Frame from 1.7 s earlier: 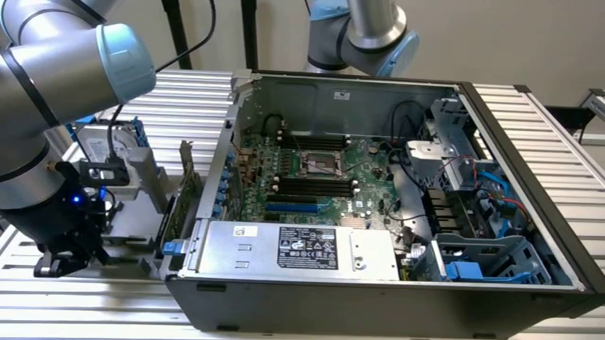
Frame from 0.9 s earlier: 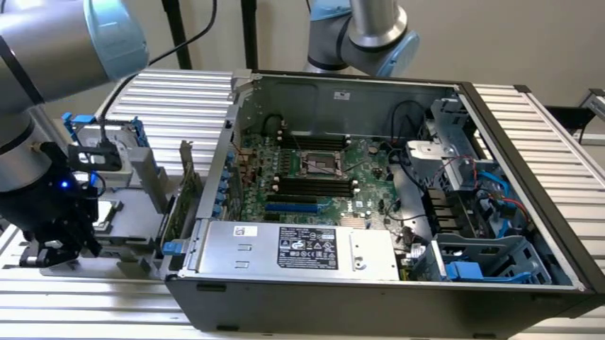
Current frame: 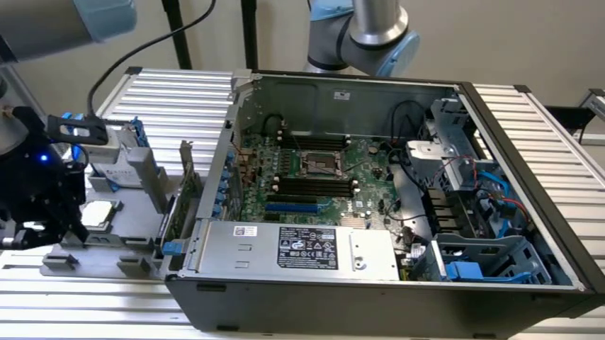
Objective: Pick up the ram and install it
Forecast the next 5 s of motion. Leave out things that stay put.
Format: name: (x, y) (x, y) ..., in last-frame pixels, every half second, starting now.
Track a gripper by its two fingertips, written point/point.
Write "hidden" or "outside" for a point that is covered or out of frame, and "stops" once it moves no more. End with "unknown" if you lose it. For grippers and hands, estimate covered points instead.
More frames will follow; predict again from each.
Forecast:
green RAM stick: (74, 239) (66, 229) (59, 218) (57, 206) (57, 195) (61, 184) (71, 172) (84, 162) (101, 155) (122, 150) (144, 147)
gripper: (79, 236)/(78, 239) (72, 227)/(70, 229) (66, 217)/(65, 219) (65, 206)/(63, 208) (65, 194)/(64, 196) (71, 181)/(69, 183) (82, 169)/(80, 172) (97, 159)/(95, 162) (116, 152)/(114, 155) (137, 147)/(135, 150) (159, 145)/(158, 148)

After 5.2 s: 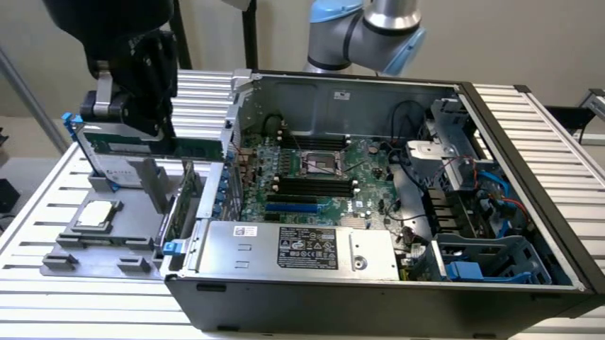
green RAM stick: (154, 147) (178, 146) (198, 143) (216, 139) (232, 131) (247, 124) (258, 116) (270, 109) (281, 104) (292, 98) (304, 98)
gripper: (169, 145)/(168, 147) (192, 144)/(191, 146) (212, 142)/(211, 144) (230, 137)/(229, 140) (244, 131)/(244, 133) (257, 123)/(257, 125) (268, 115)/(268, 117) (279, 108)/(279, 110) (288, 101)/(288, 103) (299, 98)/(299, 99) (310, 97)/(310, 99)

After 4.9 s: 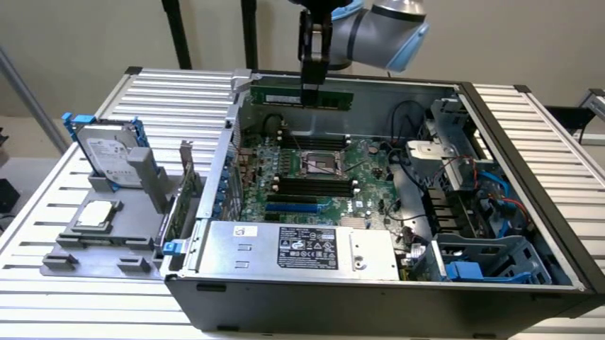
green RAM stick: (302, 98) (312, 98) (321, 101) (327, 105) (328, 106) (329, 108) (330, 110) (330, 110) (329, 111) (326, 114) (325, 120)
gripper: (308, 97)/(308, 99) (318, 97)/(318, 99) (326, 99)/(327, 101) (333, 104)/(333, 105) (335, 108)/(335, 110) (335, 109)/(335, 110) (335, 109)/(335, 110) (335, 109)/(335, 110) (335, 109)/(335, 110) (331, 113)/(331, 115) (330, 119)/(330, 121)

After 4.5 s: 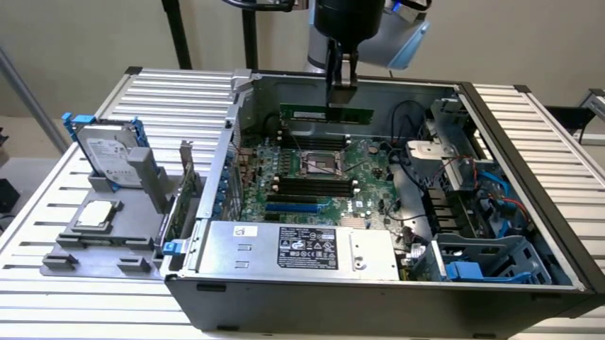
green RAM stick: (326, 114) (325, 120) (324, 126) (324, 133) (324, 138) (324, 143) (325, 147) (325, 152) (324, 156) (323, 160) (322, 163)
gripper: (331, 113)/(331, 115) (330, 119)/(330, 121) (329, 126)/(329, 127) (329, 132)/(329, 134) (330, 138)/(330, 140) (331, 143)/(332, 145) (331, 148)/(331, 150) (331, 152)/(331, 154) (330, 156)/(330, 157) (328, 159)/(329, 161) (327, 162)/(327, 164)

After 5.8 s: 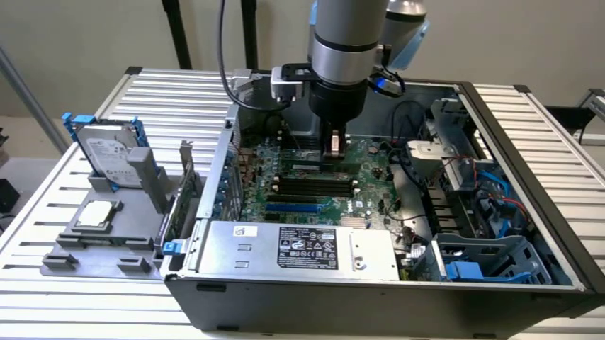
green RAM stick: (320, 167) (318, 171) (317, 175) (317, 178) (317, 181) stops
gripper: (325, 166)/(325, 168) (324, 170)/(324, 172) (323, 174)/(324, 175) (323, 177)/(323, 179) (322, 180)/(322, 182) stops

